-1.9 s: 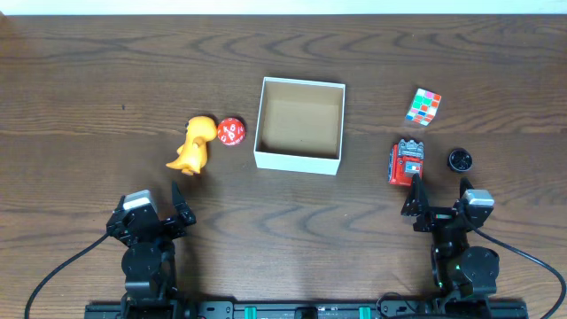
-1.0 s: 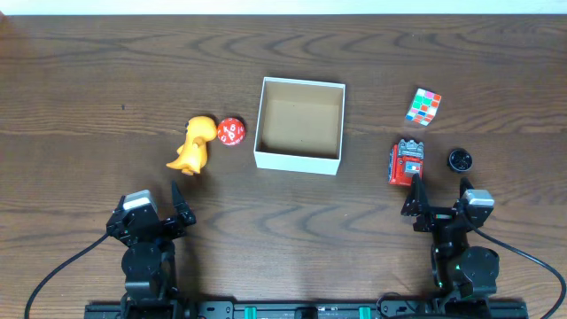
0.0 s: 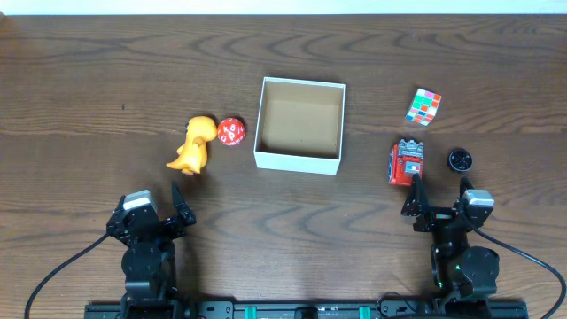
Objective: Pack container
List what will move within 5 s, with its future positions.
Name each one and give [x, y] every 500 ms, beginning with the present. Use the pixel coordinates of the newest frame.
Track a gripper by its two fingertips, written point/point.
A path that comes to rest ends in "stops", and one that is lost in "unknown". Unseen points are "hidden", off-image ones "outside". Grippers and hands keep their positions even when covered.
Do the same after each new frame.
robot's right gripper: [417, 175]/[462, 178] [417, 175]/[462, 178] [417, 175]/[462, 178] [417, 175]/[462, 178] [417, 175]/[462, 178] [427, 158]/[477, 161] [425, 68]/[479, 72] [413, 102]/[463, 104] [398, 131]/[443, 136] [391, 150]/[433, 155] [388, 164]/[428, 168]

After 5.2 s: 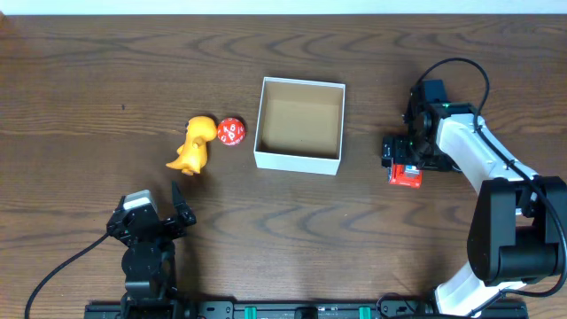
red toy truck: [406, 163] [394, 145] [382, 126] [365, 112] [330, 116] [313, 120] [320, 128] [320, 135] stops
robot's right gripper: [387, 162]/[428, 166] [394, 161]/[421, 163] [390, 147]/[416, 149] [349, 99]/[377, 97] [295, 90]/[323, 86] [300, 117]/[327, 112] [304, 126]/[330, 122] [307, 133]/[333, 130] [305, 132]/[332, 132] [308, 137]/[334, 138] [304, 137]/[336, 139]

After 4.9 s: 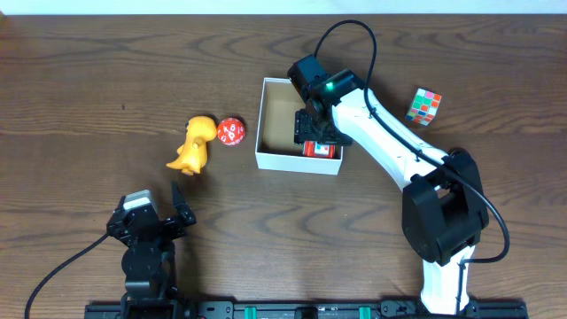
robot's right gripper: [305, 137]/[335, 139] [302, 134]/[333, 134] [301, 131]/[327, 129] [297, 132]/[297, 132] [300, 140]/[300, 140] [316, 141]/[316, 141] [285, 124]/[296, 114] [384, 44]/[434, 45] [432, 75]/[475, 90] [416, 90]/[455, 105] [407, 95]/[441, 109]

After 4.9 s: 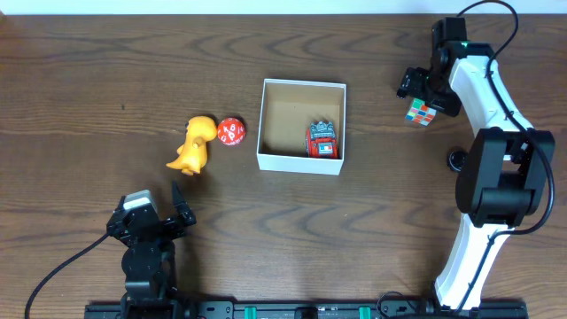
multicolored puzzle cube: [423, 106] [423, 106] [423, 107] [417, 106] [395, 98] [361, 88] [326, 78] [322, 89] [322, 101] [326, 104] [328, 103]
robot's right gripper: [406, 95]/[440, 109] [410, 95]/[443, 108] [413, 101]/[437, 110] [414, 102]/[435, 110] [385, 85]/[409, 85] [339, 72]/[363, 59] [319, 86]/[334, 64] [318, 108]/[323, 83] [317, 113]/[322, 89] [323, 113]/[328, 89] [325, 114]/[330, 90]

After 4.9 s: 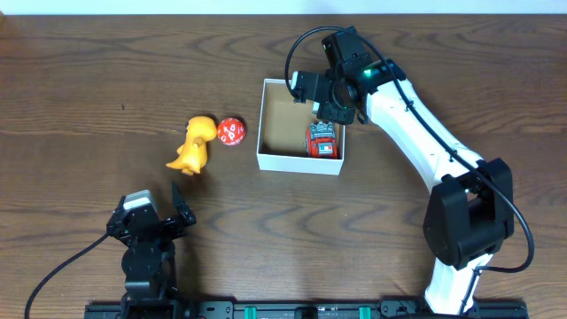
robot's right gripper: [324, 112]/[329, 89] [323, 117]/[329, 90] [322, 117]/[329, 85] [289, 100]/[289, 100] [285, 116]/[285, 116] [296, 109]/[296, 109] [309, 113]/[309, 113] [308, 114]/[315, 105] [330, 49]/[364, 36] [417, 39]/[467, 44] [417, 40]/[467, 45]

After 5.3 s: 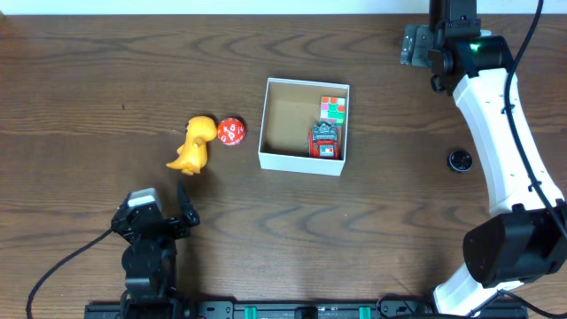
yellow toy dinosaur: [194, 145] [194, 145] [194, 145] [194, 145] [190, 150] [196, 104] [233, 57] [264, 81] [295, 113] [290, 116] [296, 130]
robot's left gripper: [132, 192]/[179, 182] [126, 153]/[177, 148] [166, 142]/[208, 146] [177, 145]/[216, 150] [192, 154]/[193, 154] [175, 96]/[176, 97] [230, 62]/[231, 63] [275, 86]/[276, 86] [291, 118]/[292, 118] [277, 118]/[288, 122] [271, 114]/[291, 120]

